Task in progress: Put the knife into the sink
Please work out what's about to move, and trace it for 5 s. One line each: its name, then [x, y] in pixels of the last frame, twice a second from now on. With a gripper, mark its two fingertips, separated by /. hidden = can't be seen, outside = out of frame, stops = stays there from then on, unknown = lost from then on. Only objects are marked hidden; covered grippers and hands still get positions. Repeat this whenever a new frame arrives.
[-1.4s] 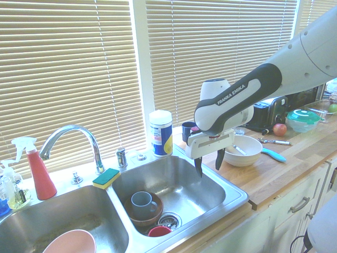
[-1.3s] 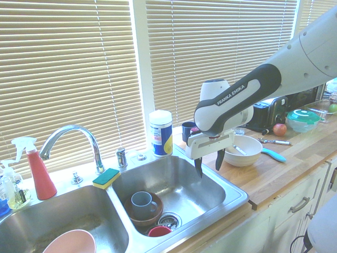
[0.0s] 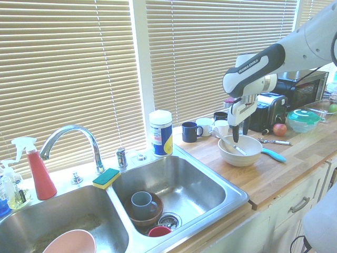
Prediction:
silver table knife: [230, 142] [230, 142] [230, 142] [230, 142] [230, 143] [225, 136] [219, 128] [212, 122] [189, 148] [168, 175] [177, 202]
white gripper with black fingers: [236, 142]/[245, 135] [231, 151]/[240, 144] [231, 153]/[240, 146] [233, 153]/[240, 148] [237, 154]/[241, 150] [232, 146]/[236, 143] [226, 137]/[229, 134] [218, 130]/[221, 128] [195, 157]/[198, 155] [173, 186]/[177, 183] [181, 212]/[184, 211]

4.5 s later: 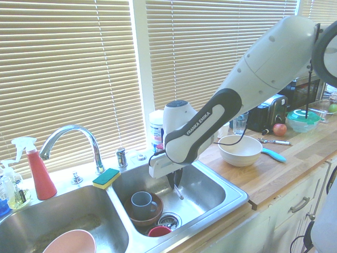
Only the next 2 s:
silver table knife: [169, 178] [177, 203] [177, 211] [178, 212] [180, 213]
white gripper with black fingers: [173, 189]/[177, 187] [181, 213]/[184, 211] [181, 221]/[184, 220] [182, 222]/[185, 220] [184, 223]/[186, 221]

